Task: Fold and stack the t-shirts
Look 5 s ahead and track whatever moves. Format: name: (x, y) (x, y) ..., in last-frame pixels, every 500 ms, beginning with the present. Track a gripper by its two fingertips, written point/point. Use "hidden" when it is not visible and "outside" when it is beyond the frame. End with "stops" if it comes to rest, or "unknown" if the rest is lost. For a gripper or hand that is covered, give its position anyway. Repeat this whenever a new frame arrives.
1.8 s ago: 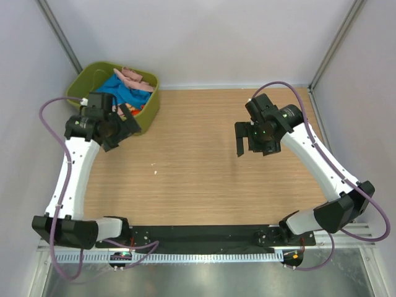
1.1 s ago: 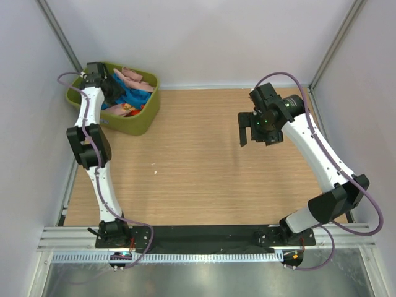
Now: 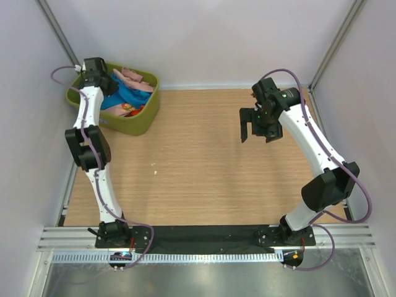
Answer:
blue t-shirt: (124, 94) (121, 81) (192, 169) (198, 176) (198, 176) (198, 176) (188, 156) (167, 154) (184, 174) (224, 175) (236, 173)
robot's left gripper: (118, 88)/(118, 88) (126, 26)/(126, 26) (168, 144)/(181, 139) (158, 180)/(170, 177) (184, 146)/(200, 146) (200, 156)/(207, 157) (196, 142)/(196, 142) (135, 115)/(135, 115) (182, 124)/(182, 124) (176, 131)/(191, 130) (157, 155)/(163, 154)
robot's right gripper: (242, 140)/(264, 140) (239, 138)/(261, 139) (240, 159)/(261, 161) (225, 178)/(233, 178) (224, 188)/(236, 189) (222, 193)/(229, 195) (224, 175)/(224, 175) (207, 148)/(207, 148) (232, 137)/(232, 137) (282, 146)/(284, 146) (264, 140)/(282, 144)

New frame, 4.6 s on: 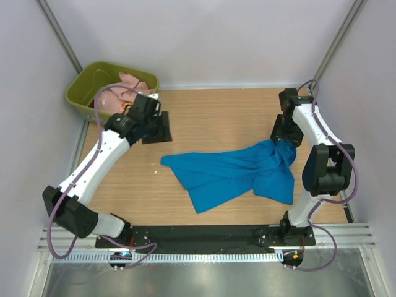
blue t-shirt: (236, 173) (236, 173) (236, 173) (236, 173) (219, 172) (202, 171) (199, 171) (199, 171) (199, 171) (196, 169) (196, 156)
robot's left gripper: (159, 141)/(171, 139) (159, 158)/(164, 157) (158, 160)/(165, 159) (159, 165)/(167, 162) (164, 163)/(165, 163) (130, 161)/(130, 161) (128, 163)/(128, 163) (130, 163)/(130, 163) (130, 163)/(130, 163) (130, 162)/(130, 162) (126, 146)/(126, 146)
robot's right gripper: (276, 144)/(291, 148) (263, 139)/(281, 143) (263, 145)/(281, 150) (262, 143)/(280, 148) (262, 144)/(280, 149) (258, 162)/(272, 166) (251, 193)/(261, 197) (249, 195)/(256, 199) (251, 197)/(254, 199) (254, 177)/(254, 177) (286, 101)/(286, 101)

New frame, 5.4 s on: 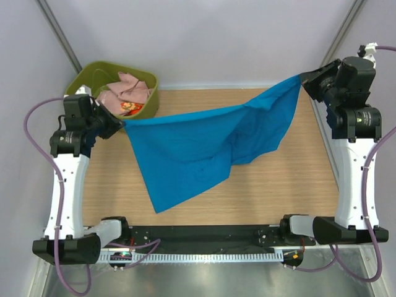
blue t-shirt: (207, 140) (235, 118) (248, 131) (239, 121) (228, 118) (217, 141) (207, 163) (217, 160) (224, 157) (223, 155) (220, 158)
robot's left gripper: (124, 123)/(124, 123) (102, 78)/(102, 78) (73, 71)/(73, 71) (104, 57)/(104, 57) (89, 65)/(89, 65) (55, 73)/(55, 73) (137, 68)/(137, 68) (184, 95)/(184, 95) (181, 84)/(181, 84) stops
robot's right gripper: (303, 74)/(303, 74) (358, 37)/(358, 37) outside (376, 25)/(376, 25) (387, 33)/(387, 33) outside (315, 76)/(315, 76) (300, 106)/(300, 106) (299, 101)/(299, 101) (297, 100)/(297, 100) (293, 115)/(293, 115)

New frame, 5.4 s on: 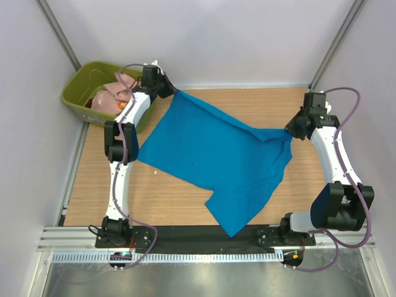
robot's left gripper: (177, 91)/(177, 91) (172, 101)/(172, 101) (166, 103)/(166, 103) (167, 105)/(167, 105) (166, 109)/(167, 109) (160, 117)/(166, 115) (164, 118)/(170, 117) (169, 118)/(174, 117) (183, 116)/(187, 115) (186, 120)/(189, 119) (188, 119)/(190, 118)
robot's right gripper: (287, 130)/(287, 130) (284, 141)/(284, 141) (282, 154)/(282, 154) (282, 158)/(282, 158) (281, 164)/(281, 164) (280, 164)/(280, 164) (277, 166)/(277, 166) (271, 177)/(277, 180) (287, 144)/(290, 146) (288, 143)/(294, 147) (296, 149)/(296, 149)

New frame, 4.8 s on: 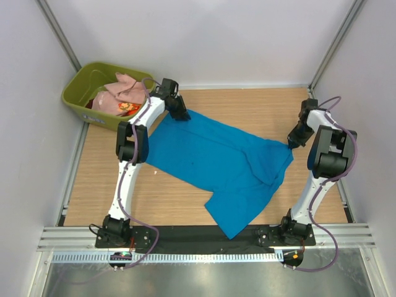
robot's left gripper: (188, 119)/(190, 118) (188, 120)/(191, 118) (180, 123)/(183, 121) (178, 153)/(181, 152) (178, 151)/(181, 150) (177, 148)/(181, 147) (179, 130)/(183, 128) (179, 119)/(183, 118) (175, 121)/(179, 120) (172, 121)/(177, 120) (174, 116)/(180, 115)
robot's right gripper: (291, 148)/(291, 148) (297, 142)/(302, 146) (277, 145)/(284, 148) (277, 168)/(284, 172) (272, 179)/(278, 183) (273, 181)/(274, 181) (273, 180)/(273, 180) (275, 173)/(275, 173) (275, 186)/(275, 186) (276, 170)/(284, 175) (287, 154)/(295, 158)

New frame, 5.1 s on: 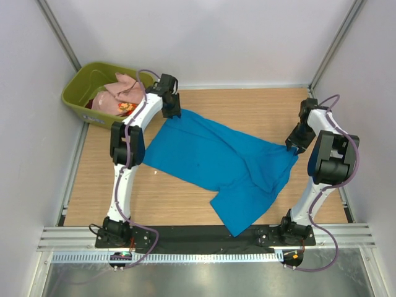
robot's left gripper: (174, 117)/(180, 116) (174, 121)/(180, 120) (173, 122)/(179, 121) (173, 120)/(179, 118) (175, 130)/(180, 128) (180, 139)/(186, 137) stops
robot's right gripper: (288, 150)/(295, 154) (292, 150)/(295, 152) (299, 151)/(302, 153) (279, 137)/(290, 140) (254, 161)/(255, 162) (250, 164)/(251, 164) (268, 157)/(270, 158) (256, 156)/(262, 156) (257, 162)/(263, 162) (263, 158)/(263, 158) (256, 159)/(256, 159)

